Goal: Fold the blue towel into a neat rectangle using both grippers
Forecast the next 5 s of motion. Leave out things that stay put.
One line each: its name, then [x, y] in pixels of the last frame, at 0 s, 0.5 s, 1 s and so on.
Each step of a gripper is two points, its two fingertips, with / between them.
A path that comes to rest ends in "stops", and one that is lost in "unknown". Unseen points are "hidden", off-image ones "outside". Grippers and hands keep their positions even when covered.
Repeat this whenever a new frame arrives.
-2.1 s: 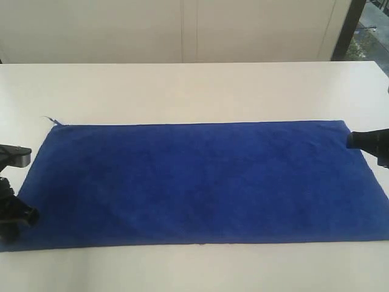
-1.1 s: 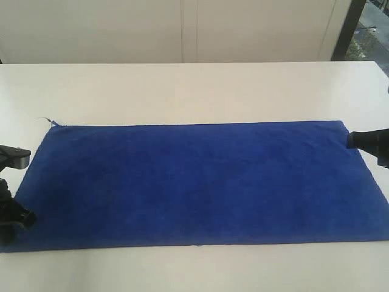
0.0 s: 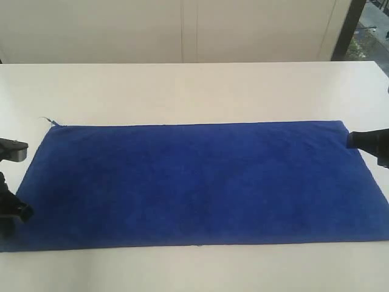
blue towel: [196, 184] [196, 184] [196, 184] [196, 184] [196, 184] [196, 184] [196, 184] [199, 184] [215, 183] [223, 180] [231, 178]
robot's left gripper: outside/[9, 235] outside/[8, 216] [5, 196]/[8, 196] outside outside stops
robot's right gripper: [384, 161]/[384, 161] [384, 161]/[384, 161] [385, 166]/[385, 166] [384, 170]/[384, 170] [385, 174]/[385, 174] [370, 160]/[375, 160] [349, 167]/[372, 167] [352, 170]/[364, 170] [382, 171]/[384, 171] outside outside

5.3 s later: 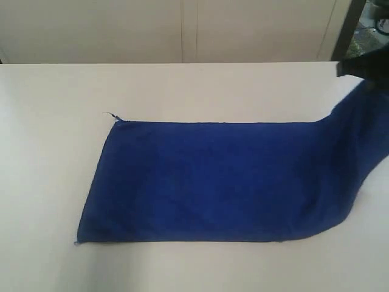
blue towel: [236, 176] [192, 181] [172, 183] [166, 182] [160, 182] [159, 182] [159, 182] [163, 181] [193, 167] [216, 173] [231, 192]
robot's right gripper: [372, 89]/[373, 89] [173, 80]/[174, 79] [110, 158]/[111, 158] [91, 151]/[92, 150] [78, 162]/[103, 154] [66, 124]/[95, 113] [177, 121]/[177, 121] [216, 127]/[216, 127] [256, 128]/[256, 128] [292, 160]/[292, 160] [316, 209]/[316, 209]

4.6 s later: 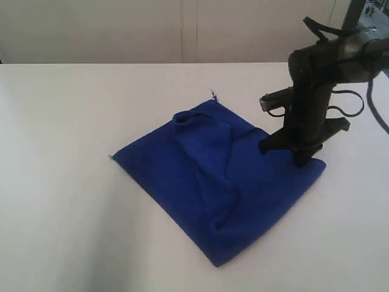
blue towel: [220, 176] [233, 196] [240, 203] [240, 203] [236, 199] [231, 194] [227, 189] [224, 185] stops
robot's left gripper: outside outside outside outside outside outside outside outside outside outside [8, 137]/[10, 136]
robot's right gripper: [299, 170]/[299, 169] [320, 218]/[320, 218] [307, 173]/[308, 172] [181, 130]/[181, 130] [158, 142]/[158, 142] [157, 133]/[158, 133] [164, 118]/[164, 118] [210, 107]/[210, 107] [281, 143]/[281, 143] [281, 157]/[281, 157] [317, 134]/[317, 134]

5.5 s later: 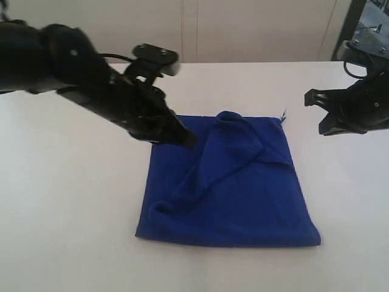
robot's left gripper: [178, 138]/[180, 139] [243, 127]/[245, 128] [254, 131]/[273, 141] [256, 133]/[275, 144] [255, 143]/[264, 149] [259, 135]/[260, 137] [220, 122]/[222, 124] [192, 122]/[198, 126] [159, 120]/[178, 132] [124, 122]/[129, 124] [116, 97]/[118, 97]
robot's right gripper: [321, 131]/[321, 131] [353, 121]/[353, 121] [355, 119]/[355, 119] [356, 117]/[356, 117] [356, 117]/[356, 117] [356, 117]/[356, 117] [353, 119]/[353, 119] [304, 120]/[306, 120] [289, 119]/[297, 120] [227, 121]/[234, 120] [191, 128]/[197, 125]

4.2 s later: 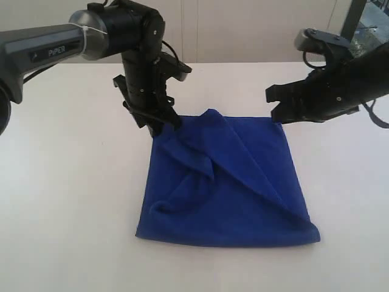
robot's left gripper: [142, 124]/[159, 135] [118, 113]/[120, 113] [108, 82]/[111, 83] [107, 76]/[109, 77] [111, 75]/[113, 75] [111, 74]/[114, 75] [116, 78]/[118, 79] [160, 125]/[162, 125] [169, 135]/[173, 136] [158, 138]/[175, 141] [157, 144]/[173, 147]
robot's right gripper: [271, 118]/[279, 119] [211, 129]/[218, 127] [179, 125]/[187, 121] [175, 135]/[187, 131] [178, 136]/[185, 134] [182, 137]/[182, 137] [184, 118]/[184, 117] [251, 123]/[251, 123] stops

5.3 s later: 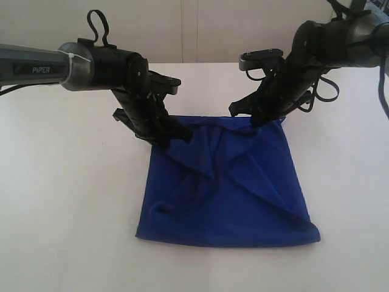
blue towel: [223, 185] [223, 182] [223, 173] [234, 178] [231, 208] [233, 216] [241, 215] [239, 196] [227, 178] [228, 163] [227, 157]
robot's left gripper: [160, 144]/[170, 146] [164, 134]/[166, 135] [139, 95]/[141, 96] [120, 129]/[122, 131] [95, 188]/[97, 192] [83, 186]/[85, 190] [115, 151]/[117, 154] [123, 103]/[125, 105] [134, 83]/[136, 85] [137, 61]/[139, 63] [139, 59]/[141, 61]
robot's right gripper: [253, 125]/[254, 125] [253, 120]/[253, 119] [291, 89]/[292, 88] [347, 107]/[347, 107] outside outside outside [353, 111]/[353, 111] [327, 102]/[327, 102] [332, 83]/[333, 83] [335, 69]/[336, 69]

